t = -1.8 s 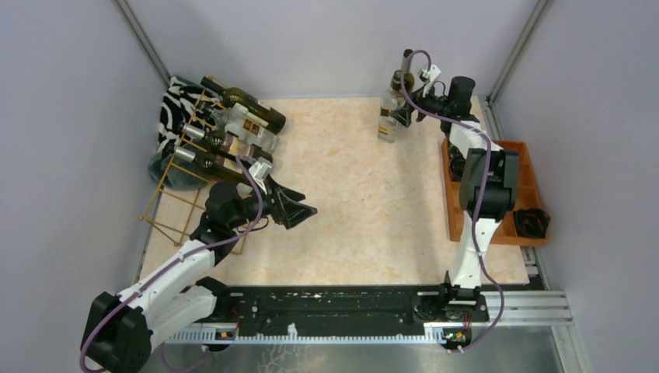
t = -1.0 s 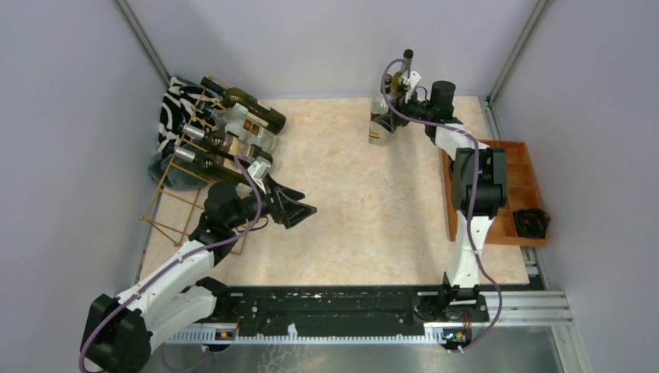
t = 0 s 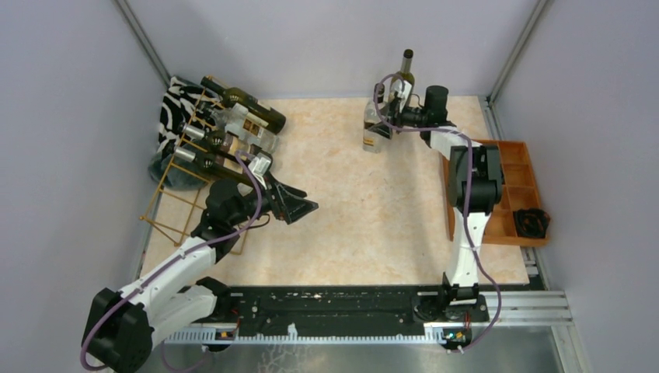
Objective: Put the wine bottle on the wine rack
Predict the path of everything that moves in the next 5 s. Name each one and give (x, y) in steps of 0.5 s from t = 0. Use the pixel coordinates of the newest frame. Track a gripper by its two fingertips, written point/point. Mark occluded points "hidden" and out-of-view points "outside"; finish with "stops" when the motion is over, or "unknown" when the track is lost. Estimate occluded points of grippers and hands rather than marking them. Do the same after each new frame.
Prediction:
clear glass bottle: (374, 125) (366, 163) (365, 187) (368, 189) (369, 189) (369, 189) (369, 189) (368, 189) (358, 188) (305, 185) (272, 189)
robot's left gripper: (307, 194)/(318, 204) (310, 187)/(321, 198) (325, 176)/(341, 191) (340, 164)/(359, 183) (357, 146)/(381, 164) (366, 144)/(391, 161) (373, 156)/(386, 166) (375, 159)/(383, 165) (360, 159)/(368, 164) (285, 147)/(292, 149) (246, 155)/(254, 155)
robot's right gripper: (367, 128)/(373, 113) (363, 161)/(371, 147) (357, 191)/(369, 167) (371, 190)/(383, 164) (402, 200)/(419, 176) (410, 197)/(430, 174) stops

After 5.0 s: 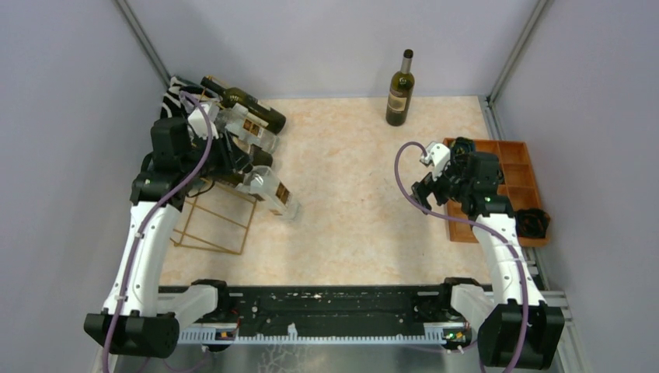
clear glass bottle: (270, 190) (238, 192) (236, 195) (230, 193) (226, 193) (228, 194) (231, 196) (230, 196) (229, 196) (227, 196) (223, 198)
robot's left gripper: (243, 157)/(251, 157) (217, 164)/(226, 163) (213, 167)/(223, 166) (207, 165)/(216, 163) (199, 163)/(209, 161) (205, 166)/(214, 164) (207, 167)/(215, 165) (203, 165)/(212, 162) (198, 165)/(207, 162) (193, 166)/(202, 162) (186, 169)/(195, 165)

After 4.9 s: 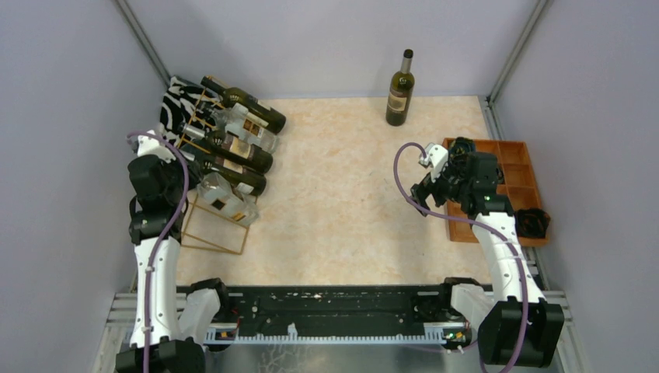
robot's left gripper: (186, 169)/(195, 165) (186, 164)/(195, 160) (184, 164)/(192, 159) (186, 171)/(193, 164) (176, 181)/(184, 173) (180, 197)/(197, 179) (172, 205)/(192, 182) (193, 183)/(216, 166) (244, 177)/(256, 177) (301, 188)/(307, 202) (322, 196)/(330, 209)
robot's right gripper: (408, 198)/(427, 175) (407, 198)/(427, 175) (407, 198)/(427, 176) (407, 198)/(427, 176) (408, 199)/(427, 176) (408, 199)/(427, 176) (407, 199)/(427, 176) (405, 201)/(423, 177) (399, 204)/(414, 180) (399, 189)/(414, 165) (397, 159)/(414, 139)

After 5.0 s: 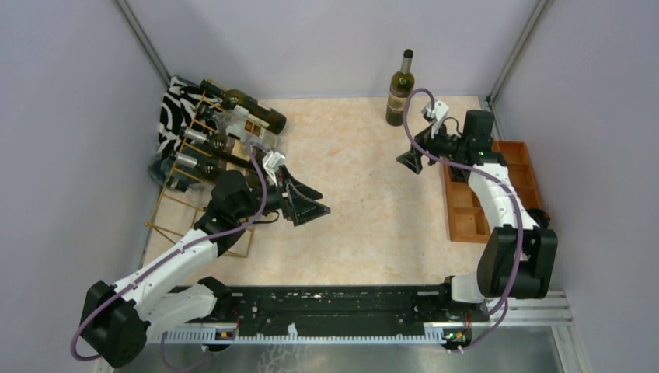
green wine bottle with tan label: (401, 93) (401, 93) (401, 93) (400, 93) (389, 103) (349, 149) (351, 182) (363, 189) stops
robot's left gripper: (322, 196)/(330, 209) (319, 194)/(328, 208) (316, 193)/(326, 206) (316, 185)/(328, 199) (306, 180)/(319, 195) (299, 180)/(310, 197) (300, 181)/(312, 198) (306, 180)/(316, 197) (315, 171)/(325, 188) (346, 157)/(369, 171) (351, 151)/(378, 165)
robot's right gripper: (397, 158)/(414, 138) (402, 128)/(423, 110) (399, 86)/(421, 76) (392, 64)/(409, 56) (388, 69)/(393, 65) (329, 119)/(332, 113) (330, 162)/(331, 155) (340, 179)/(346, 154) (364, 183)/(371, 153) (388, 211)/(398, 183) (399, 205)/(414, 179)

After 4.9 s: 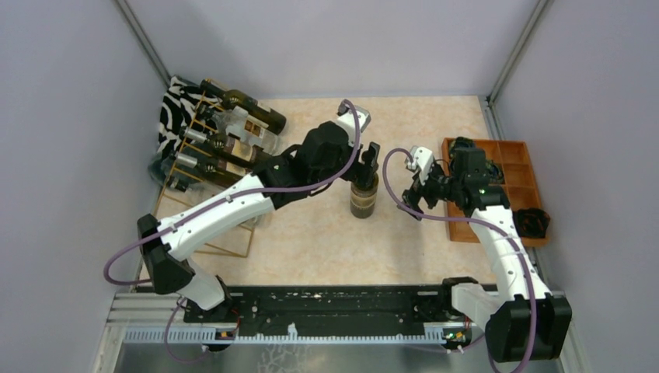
green wine bottle with tan label: (364, 189) (364, 189) (363, 189) (319, 185) (294, 203) (270, 215) (251, 219) (235, 219) (231, 219) stops
robot's left gripper: (350, 152)/(377, 166) (363, 156)/(378, 164) (365, 159)/(374, 164) (303, 150)/(312, 151) (266, 168)/(274, 167) (240, 182)/(248, 180) (218, 189)/(227, 186) (202, 193)/(212, 190) (201, 193)/(211, 189) (194, 192)/(203, 187) (189, 194)/(199, 189)

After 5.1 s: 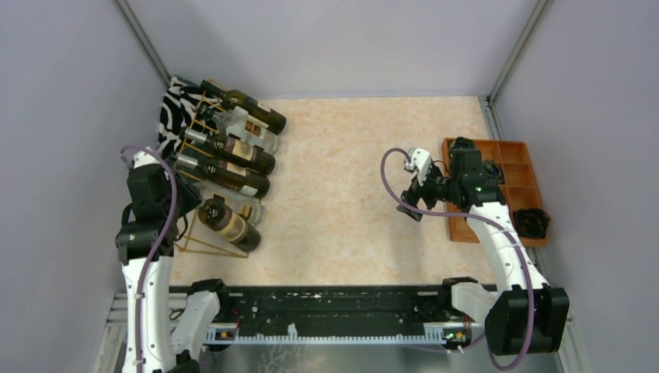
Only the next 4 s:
green wine bottle with tan label: (226, 221) (221, 224) (217, 226) stops
robot's left gripper: (188, 195)/(197, 190) (180, 205)/(192, 197) (174, 220)/(192, 208) (177, 218)/(197, 203) (236, 169)/(250, 166) (216, 115)/(232, 129) (210, 109)/(228, 127) (210, 113)/(229, 131) (211, 113)/(230, 132)
robot's right gripper: (398, 207)/(412, 181) (398, 207)/(412, 181) (398, 207)/(412, 181) (398, 207)/(412, 181) (400, 199)/(417, 177) (441, 104)/(482, 78) (468, 88)/(522, 71) stops

